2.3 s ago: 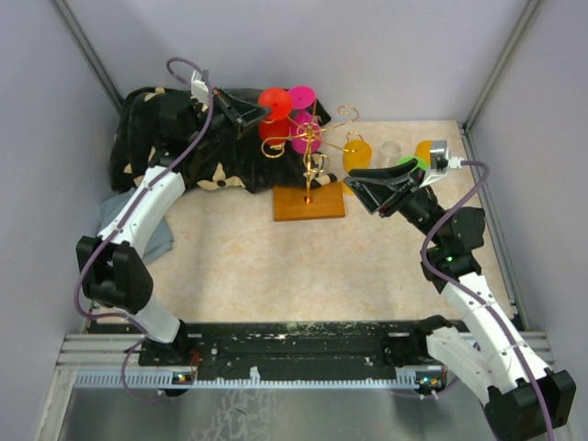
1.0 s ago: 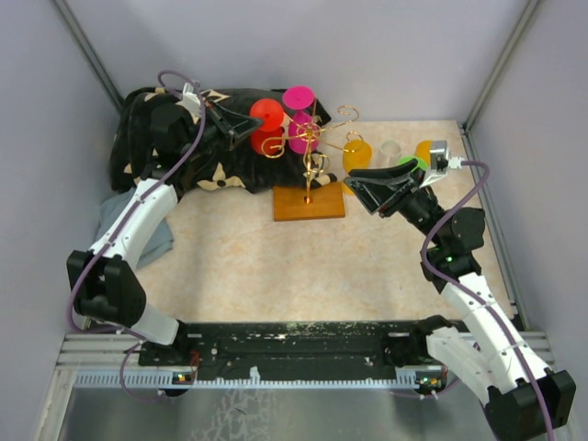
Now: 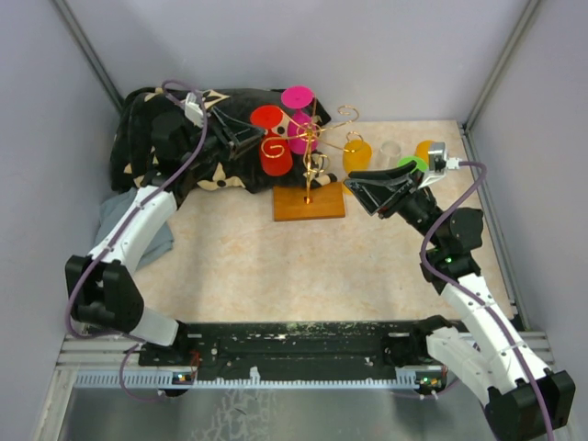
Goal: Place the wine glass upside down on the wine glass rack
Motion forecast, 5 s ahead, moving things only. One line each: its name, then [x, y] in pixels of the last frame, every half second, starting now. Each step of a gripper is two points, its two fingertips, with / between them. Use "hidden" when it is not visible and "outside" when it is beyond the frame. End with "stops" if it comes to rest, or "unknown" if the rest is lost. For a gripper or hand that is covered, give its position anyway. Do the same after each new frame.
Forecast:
green wine glass: [408, 179] [408, 179] [408, 179] [408, 179] [408, 179] [408, 180] [406, 183] [408, 182] [425, 165] [423, 146] [369, 118]
robot's left gripper: [260, 136]/[263, 129] [219, 133]/[227, 129] [213, 163]/[222, 160] [216, 173]/[226, 172] [219, 177]/[229, 176] [222, 179]/[231, 179] [223, 180]/[232, 179] [223, 180]/[232, 179] [223, 181]/[232, 180] [229, 177]/[235, 176] [234, 172]/[236, 172]
robot's right gripper: [346, 177]/[351, 171] [354, 169]/[361, 165] [398, 138]/[409, 142] [390, 163]/[401, 166] [396, 170]/[407, 173] [395, 171]/[405, 174] [399, 171]/[400, 171] [401, 171]/[402, 172] [429, 160]/[430, 161] [433, 151]/[434, 151] [400, 126]/[400, 125]

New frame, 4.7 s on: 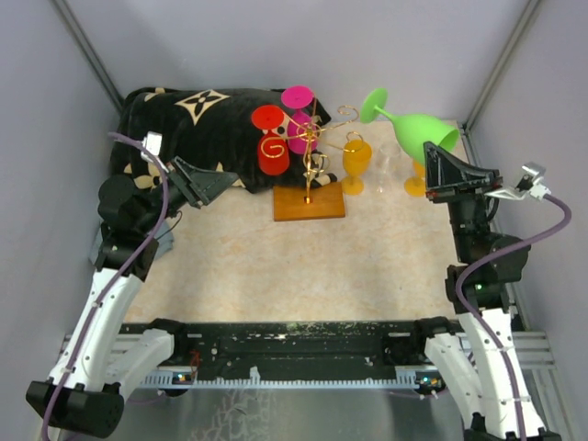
green wine glass: [414, 129] [358, 121] [331, 138] [305, 154] [291, 157] [282, 159] [269, 164] [244, 160] [254, 181] [273, 188] [283, 173]
robot's left gripper: [232, 175]/[236, 174] [235, 171]/[236, 172] [244, 167]/[235, 166] [243, 172]/[228, 174] [246, 174]/[232, 175] [228, 175]/[228, 175] [214, 186]/[214, 186] [205, 178]/[205, 178] [242, 187]/[242, 187] [264, 183]/[264, 183] [270, 161]/[270, 161]
robot's right gripper: [429, 139]/[430, 139] [389, 128]/[389, 127] [372, 139]/[371, 138] [343, 151]/[342, 150] [327, 154]/[327, 153] [322, 153]/[322, 152] [324, 163]/[320, 156] [340, 160]/[342, 153] [346, 162]/[351, 156] stops

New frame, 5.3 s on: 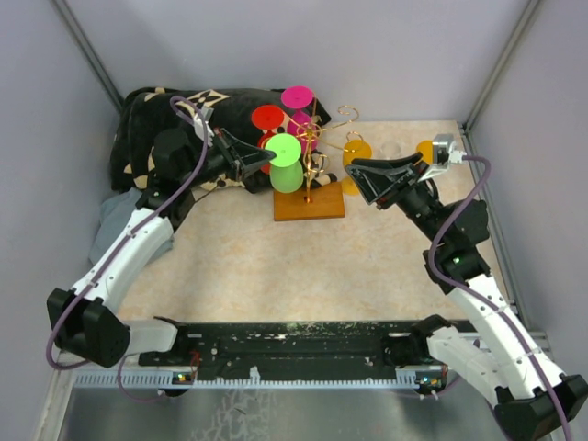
red wine glass: [271, 145] [267, 142] [264, 137] [267, 133] stops
green wine glass: [286, 164] [287, 157] [280, 151] [274, 160] [275, 165] [275, 172] stops
robot's left gripper: [275, 155]/[275, 155] [277, 145]/[277, 145] [268, 139]/[268, 139] [261, 149]/[261, 149] [267, 158]/[267, 158] [268, 169]/[269, 162] [261, 174]/[263, 166] [251, 178]/[255, 173] stops
robot's right gripper: [348, 163]/[354, 158] [346, 164]/[353, 159] [346, 162]/[352, 158] [346, 163]/[352, 158] [347, 162]/[353, 157] [369, 143]/[378, 144] [379, 131]/[389, 134] [371, 148]/[379, 151] [358, 159]/[366, 161] [361, 155]/[369, 156] [370, 147]/[379, 149]

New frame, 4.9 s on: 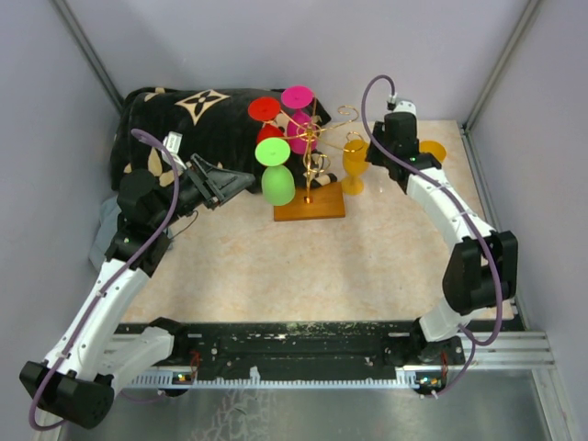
clear wine glass: [387, 164] [387, 164] [387, 164] [387, 164] [389, 160] hidden [405, 136] [403, 116] [336, 133] [310, 151] [300, 165]
robot's left gripper: [249, 180]/[253, 176] [249, 181]/[253, 176] [247, 181]/[251, 178] [247, 181]/[251, 178] [247, 181]/[251, 178] [245, 182]/[249, 179] [240, 183]/[244, 181] [246, 187]/[247, 184] [248, 183]/[242, 184] [244, 176]/[227, 177] [246, 173]/[225, 173]
robot's right gripper: [368, 151]/[377, 152] [373, 142]/[382, 143] [377, 148]/[386, 149] [377, 155]/[384, 155] [380, 156]/[382, 157] [386, 150]/[388, 150] [397, 131]/[400, 131] [407, 128]/[410, 128] [344, 143]/[344, 142] [343, 160]/[341, 158] [329, 168]/[328, 166]

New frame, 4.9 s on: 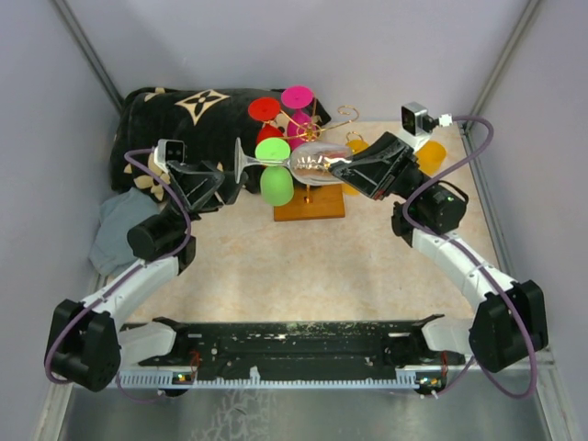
clear wine glass: [301, 164] [290, 171] [288, 173] [277, 173] [282, 174] [295, 182] [324, 194] [334, 180] [332, 166] [327, 163] [313, 162]
robot's left gripper: [245, 173]/[224, 173] [238, 173]/[232, 173] [232, 177]/[232, 177] [220, 188]/[220, 188] [236, 187]/[236, 187] [267, 182]/[267, 182] [311, 188]/[311, 188] [331, 174]/[331, 174] [331, 156]/[331, 156] [327, 151]/[327, 151] [309, 151]/[309, 151]
robot's right gripper: [331, 167]/[330, 165] [317, 172]/[316, 171] [318, 175]/[314, 170] [319, 181]/[316, 170] [339, 179]/[345, 172] [370, 174]/[380, 172] [379, 174]/[390, 173] stops

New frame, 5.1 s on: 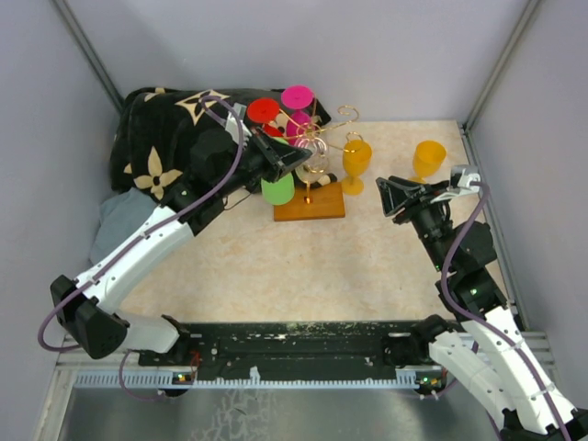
red wine glass: [267, 133] [267, 139] [266, 144] stops
clear wine glass: [311, 162] [317, 168] [322, 174] [324, 174] [330, 178] [317, 194] [324, 195] [329, 194] stops
robot's left gripper: [309, 152]/[309, 152] [319, 162]/[319, 162] [320, 164]/[320, 164] [322, 168]/[322, 168] [332, 171]/[332, 171] [333, 174]/[335, 171] [330, 179]/[334, 175] [316, 182]/[319, 178] [265, 182]/[270, 182] [251, 194]/[257, 194] [246, 198]/[252, 198]
robot's right gripper: [380, 176]/[391, 175] [379, 177]/[390, 175] [378, 176]/[389, 175] [377, 176]/[388, 175] [377, 176]/[387, 175] [376, 177]/[387, 175] [377, 176]/[387, 175] [382, 173]/[393, 174] [386, 161]/[398, 165] [374, 143]/[385, 147] [364, 159]/[375, 162]

